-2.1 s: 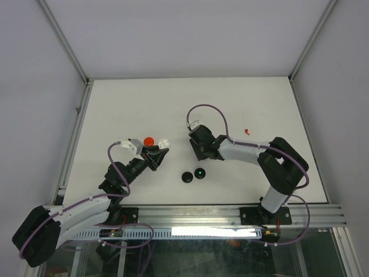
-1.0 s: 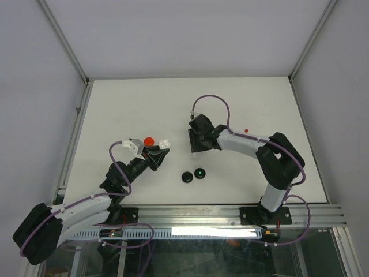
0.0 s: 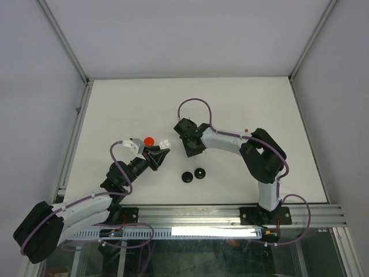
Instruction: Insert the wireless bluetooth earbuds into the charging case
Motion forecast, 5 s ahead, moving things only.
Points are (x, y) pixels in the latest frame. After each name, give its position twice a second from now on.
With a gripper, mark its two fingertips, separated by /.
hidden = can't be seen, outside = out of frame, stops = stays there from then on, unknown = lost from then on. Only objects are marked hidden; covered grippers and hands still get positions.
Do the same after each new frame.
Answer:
white charging case: (164, 144) (165, 142) (168, 142) (173, 142) (174, 142) (174, 141) (174, 141) (174, 143) (175, 147) (178, 150) (181, 155)
robot's left gripper: (166, 146)/(169, 148) (167, 144)/(169, 146) (171, 144)/(173, 147) (176, 143)/(178, 147) (177, 143)/(179, 147) (178, 143)/(179, 147) (177, 142)/(178, 146) (177, 143)/(179, 147) (180, 148)/(181, 152) (181, 148)/(182, 152) (180, 157)/(182, 159)
robot's right gripper: (191, 155)/(194, 154) (193, 149)/(195, 148) (191, 133)/(192, 132) (181, 135)/(182, 134) (178, 138)/(179, 136) (175, 140)/(176, 138) (177, 141)/(177, 140) (178, 144)/(182, 136) (177, 148)/(181, 138) (178, 152)/(180, 143) (192, 142)/(202, 134)

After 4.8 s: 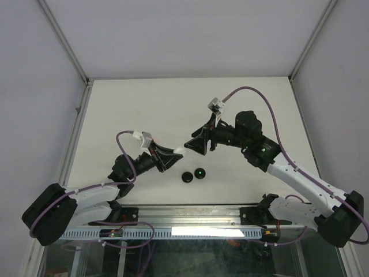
white charging case: (179, 152) (186, 162) (192, 160) stops
red charging case: (149, 142) (149, 142) (149, 142) hidden (149, 142) (149, 142) (153, 144) hidden (179, 147) (185, 144) (187, 144)
robot's left gripper: (181, 152)/(182, 154) (184, 163)/(188, 164) (184, 161)/(194, 160) (154, 146)/(172, 145) (138, 139)/(156, 138) (144, 142)/(157, 142) (149, 144)/(158, 144) (165, 145)/(174, 146) (175, 145)/(184, 150) (184, 140)/(192, 148) (186, 140)/(193, 148)
robot's right gripper: (185, 144)/(191, 135) (201, 144)/(213, 139) (204, 144)/(216, 139) (206, 146)/(220, 140) (211, 145)/(228, 138) (212, 146)/(230, 140) (210, 148)/(228, 141) (203, 147)/(220, 140) (194, 140)/(209, 135) (187, 142)/(196, 139) (186, 145)/(191, 143)

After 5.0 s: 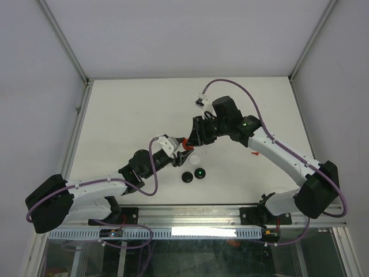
red charging case: (187, 144) (189, 147) (195, 150) (194, 154) (193, 158) (193, 159) (191, 155) (190, 154) (186, 151) (181, 148) (178, 148)
robot's left gripper: (186, 140)/(193, 148) (186, 141)/(194, 151) (185, 146)/(192, 161) (191, 153)/(194, 166) (195, 158)/(196, 166) (196, 160)/(196, 164) (194, 156)/(195, 160) (193, 156)/(193, 160) (192, 155)/(192, 159) (183, 153)/(185, 155) (177, 152)/(180, 154)
robot's right gripper: (186, 145)/(191, 143) (189, 147)/(191, 146) (196, 150)/(197, 148) (197, 156)/(198, 152) (196, 158)/(196, 155) (195, 159)/(195, 156) (195, 157)/(196, 151) (193, 153)/(195, 147) (192, 148)/(197, 139) (215, 135)/(228, 130) (243, 146)/(256, 151)

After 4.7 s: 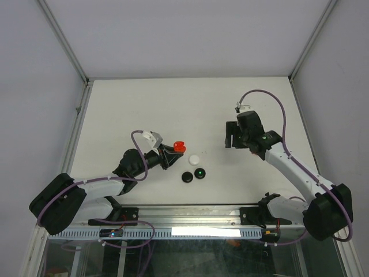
red earbud: (255, 154) (255, 154) (255, 154) (254, 153) (253, 152) (252, 152) (250, 152) hidden hidden hidden (187, 141)
robot's left gripper: (181, 150)/(183, 153) (177, 152)/(180, 155) (178, 153)/(180, 156) (178, 154)/(180, 156) (178, 154)/(180, 157) (178, 155)/(180, 157) (178, 154)/(180, 157) (178, 151)/(180, 154) (180, 147)/(182, 151) (185, 145)/(187, 149) (187, 145)/(189, 149)
robot's right gripper: (227, 141)/(241, 141) (251, 148)/(262, 154) (253, 148)/(261, 155) (251, 146)/(258, 151) (251, 147)/(256, 150) (250, 149)/(255, 151) (250, 149)/(253, 150) (238, 146)/(241, 146) (220, 134)/(222, 134) (205, 135)/(207, 134) (192, 140)/(194, 138)

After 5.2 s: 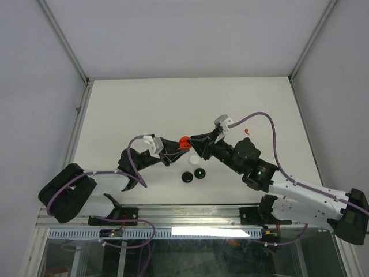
red charging case: (185, 143) (185, 143) (185, 143) (185, 143) (183, 144) (178, 145) (177, 146) stops
red earbud: (187, 141) (185, 143) (183, 144) (184, 144) (183, 144) (178, 145) (177, 147) stops
robot's left gripper: (187, 145)/(189, 148) (188, 145)/(189, 149) (188, 145)/(189, 149) (188, 145)/(189, 149) (185, 146)/(186, 149) (177, 146)/(179, 149) (176, 148)/(178, 151) stops
robot's right gripper: (188, 139)/(190, 137) (182, 142)/(184, 140) (182, 143)/(184, 142) (181, 147)/(186, 141) (189, 141)/(200, 134) (217, 130)/(229, 128) (238, 129)/(247, 130) (242, 129)/(250, 131) (240, 131)/(246, 132) (243, 130)/(249, 131) (244, 129)/(248, 130)

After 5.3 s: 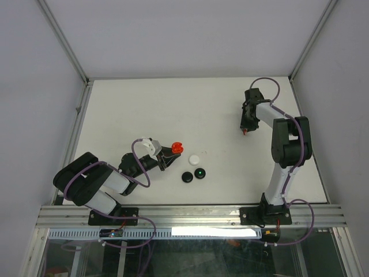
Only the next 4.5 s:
red earbud: (244, 132) (243, 134) (237, 136) (224, 133) (208, 132) (194, 137) (188, 140) (182, 142) stops
robot's right gripper: (243, 130)/(247, 131) (242, 131)/(244, 131) (237, 138)/(239, 138) (222, 127)/(224, 127) (207, 128)/(208, 127) (192, 134)/(193, 133) (184, 138)/(185, 137) (181, 141)/(182, 139) stops

